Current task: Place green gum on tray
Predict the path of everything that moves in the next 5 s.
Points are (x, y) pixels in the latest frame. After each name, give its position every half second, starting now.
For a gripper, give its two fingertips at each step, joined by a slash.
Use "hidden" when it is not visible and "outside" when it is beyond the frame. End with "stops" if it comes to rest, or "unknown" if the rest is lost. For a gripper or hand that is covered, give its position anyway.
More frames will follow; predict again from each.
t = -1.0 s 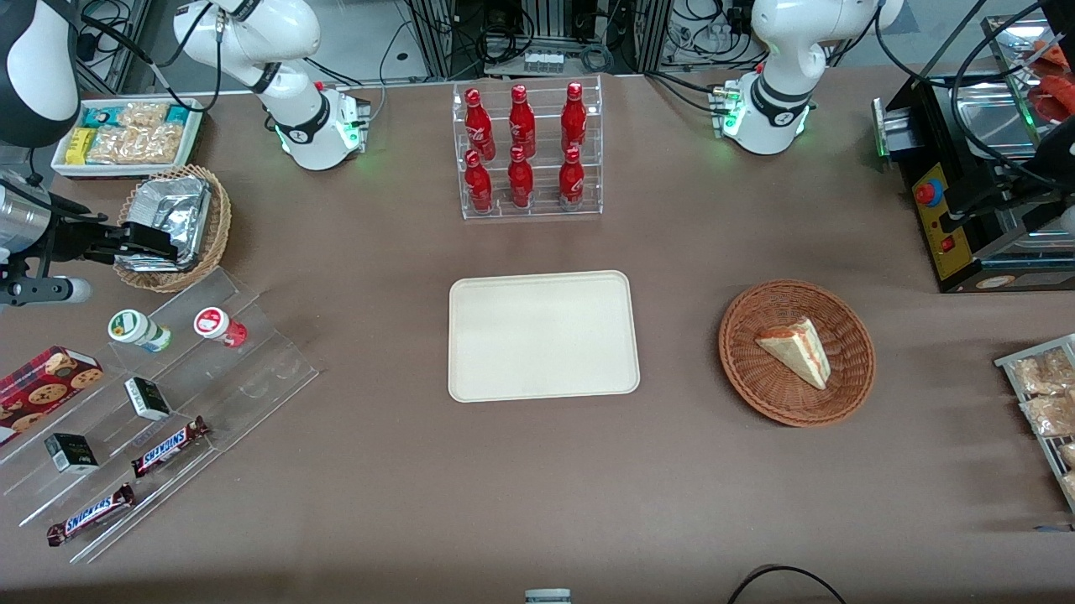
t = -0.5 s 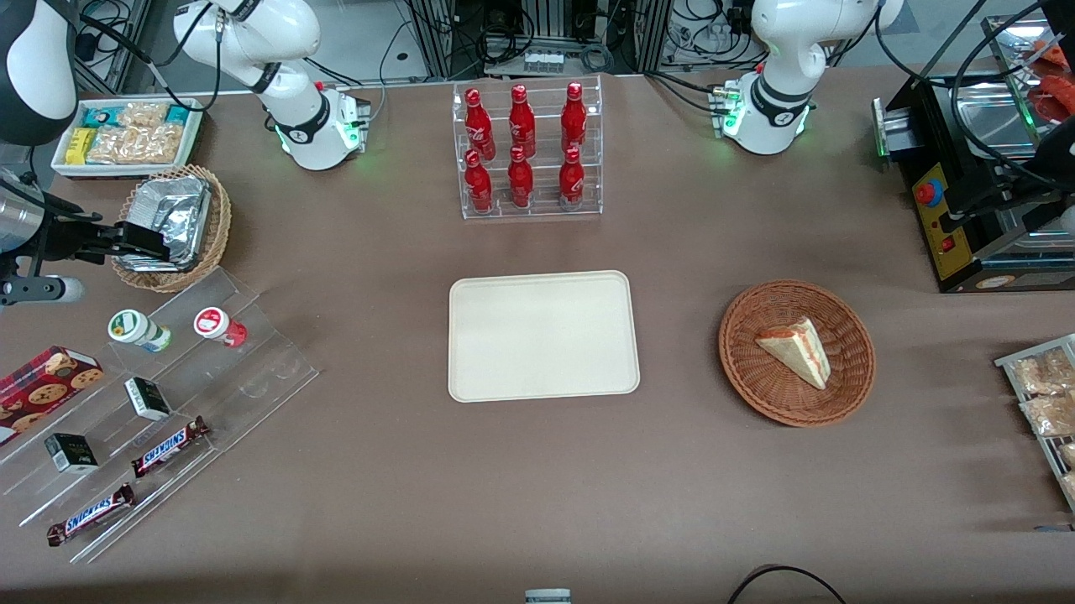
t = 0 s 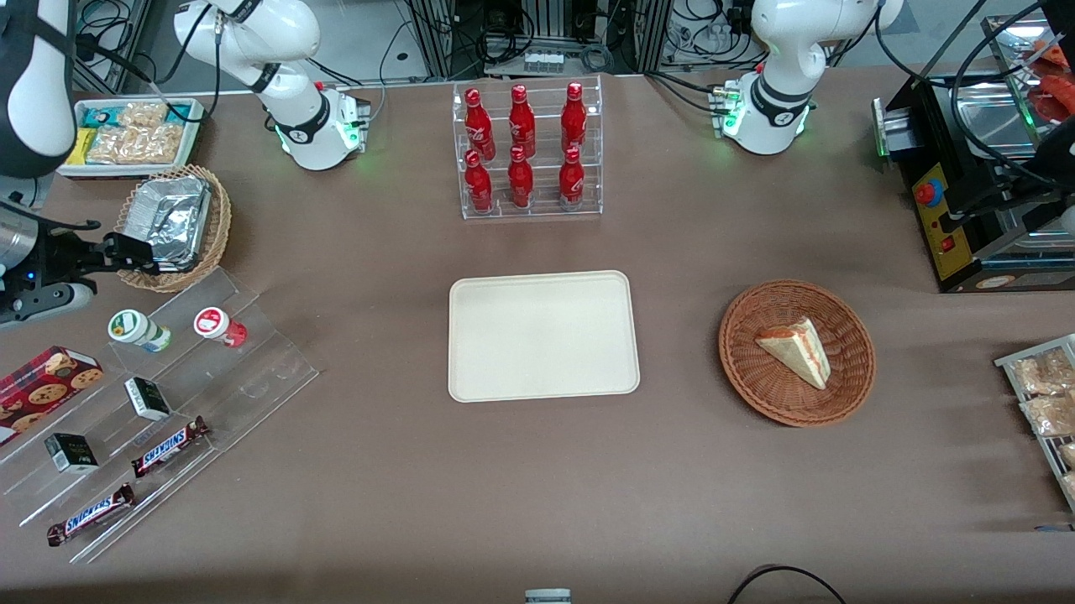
green and white gum canister: (138, 331) (138, 331) (138, 331) (138, 331) (136, 331) (134, 331) (164, 328) (229, 322) (314, 312) (386, 305) hidden
gripper: (98, 288)/(156, 271) (83, 329)/(132, 293) (89, 344)/(134, 306) (104, 346)/(147, 310) (121, 343)/(154, 314) (122, 341)/(148, 319) (125, 338)/(153, 316) (184, 333)/(212, 313) (296, 312)/(326, 297) (399, 303)/(429, 293) (483, 306)/(512, 302)

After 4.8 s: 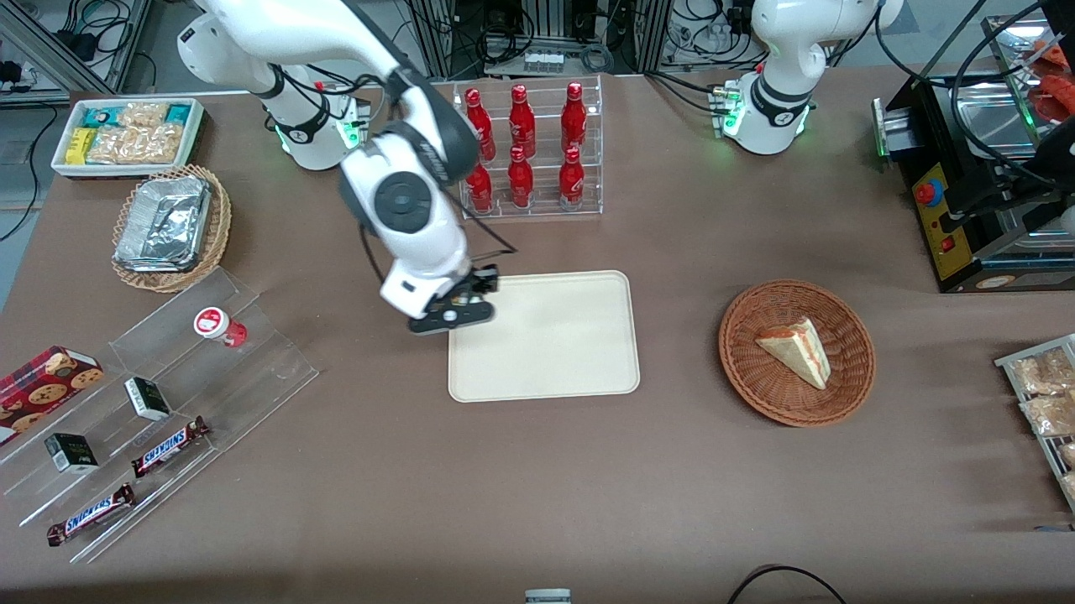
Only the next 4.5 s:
gripper: (451, 304)/(481, 298) (509, 314)/(538, 311) (519, 329)/(547, 327) (520, 336)/(547, 334) (513, 338)/(556, 334) (514, 336)/(557, 331) (501, 325)/(547, 317) (438, 318)/(487, 305) (328, 338)/(380, 320) (215, 326)/(268, 320)

